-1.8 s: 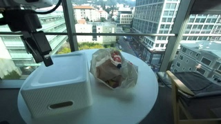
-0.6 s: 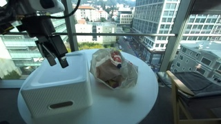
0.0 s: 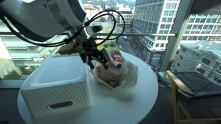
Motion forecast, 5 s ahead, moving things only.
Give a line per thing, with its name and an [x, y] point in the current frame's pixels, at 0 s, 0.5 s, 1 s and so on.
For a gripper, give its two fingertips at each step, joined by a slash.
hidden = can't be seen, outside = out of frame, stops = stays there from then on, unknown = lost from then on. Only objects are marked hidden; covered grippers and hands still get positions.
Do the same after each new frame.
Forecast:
pale pink cloth: [108, 72] [108, 72] [108, 72] [109, 73] [109, 72] [103, 60] [89, 42] [73, 26] [61, 35] [62, 52] [64, 55]
gripper: [106, 69]/[93, 69] [116, 66]/[104, 67] [118, 71]/[107, 71] [115, 75]/[108, 74] [113, 72]/[111, 72] [109, 55]/[107, 56] [91, 26]/[88, 28] [72, 11]/[69, 13] [62, 24]/[59, 24] [64, 46]/[60, 46] [81, 45]/[70, 47]

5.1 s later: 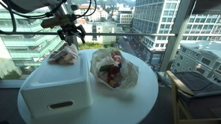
red plush radish with green leaves: [110, 70] [110, 70] [110, 70] [110, 70] [110, 70] [110, 71] [111, 72] [111, 72] [108, 66] [95, 43] [74, 31]
gripper: [84, 43]/[72, 45] [104, 38]/[93, 41] [115, 45]/[104, 47] [118, 54]/[107, 56] [118, 68]/[109, 65] [121, 69]/[114, 65] [119, 74]/[114, 68] [119, 73]/[117, 71] [118, 68]/[117, 68] [104, 40]/[102, 40] [79, 24]/[78, 24]

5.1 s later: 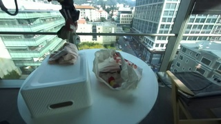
red plush radish with green leaves: [68, 30] [61, 50] [62, 50] stops
blue sponge: [122, 68] [122, 68] [122, 68] [122, 68] [122, 68] [122, 68] [122, 69] [122, 69] [120, 73] [118, 76] [118, 77]
gripper: [75, 27]/[73, 27] [70, 51]/[67, 50] [75, 43]/[65, 41] [98, 40]/[86, 39] [116, 62]/[106, 60] [118, 69]/[109, 65] [123, 65]/[114, 63] [126, 67]/[116, 66] [127, 70]/[119, 69] [126, 71]/[123, 70] [124, 77]/[116, 74]

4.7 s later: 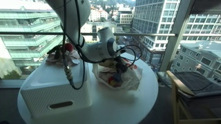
red plush radish with green leaves: [62, 50] [62, 50] [62, 50] [62, 50] [62, 50] [62, 50] [62, 51] [59, 52] [51, 57] [46, 61] [45, 63]
blue sponge: [118, 76] [118, 77] [117, 78] [117, 78] [114, 65] [107, 54] [84, 46] [64, 42] [59, 53] [61, 66] [64, 68]
gripper: [124, 74]/[119, 73] [125, 78]/[116, 75] [123, 79]/[115, 75] [121, 77]/[118, 74] [119, 65]/[118, 65] [111, 49]/[110, 49] [88, 36]/[86, 36] [69, 40]/[68, 40] [64, 50]/[62, 49] [67, 66]/[66, 65] [83, 60]/[73, 61]

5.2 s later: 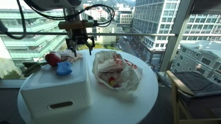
white plastic bag with red print: [116, 71] [116, 71] [116, 71] [117, 71] [118, 71] [119, 70] [120, 69] [120, 69] [120, 69] stops
gripper: [90, 55]/[77, 57] [109, 62]/[96, 63] [112, 70]/[102, 69] [120, 72]/[112, 69] [122, 71]/[117, 67] [122, 73]/[118, 68] [119, 69]/[116, 63] [115, 70]/[113, 64] [116, 72]/[114, 66] [120, 73]/[117, 67] [121, 73]/[119, 67]

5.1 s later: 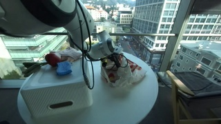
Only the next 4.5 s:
metallic adapter with black cable: [116, 68] [116, 68] [116, 67] [112, 64] [104, 58] [91, 48] [71, 35] [66, 46] [65, 54] [65, 56]
white plastic bag with red print: [122, 69] [122, 69] [121, 68] [118, 67] [117, 67] stops
gripper: [122, 72]/[119, 67] [122, 72]/[121, 69] [120, 70]/[119, 68] [113, 63]/[112, 62] [102, 59]/[101, 58] [91, 43]/[89, 42] [69, 31]/[67, 31] [65, 45]/[61, 44] [66, 52]/[60, 51] [72, 49]/[57, 47]

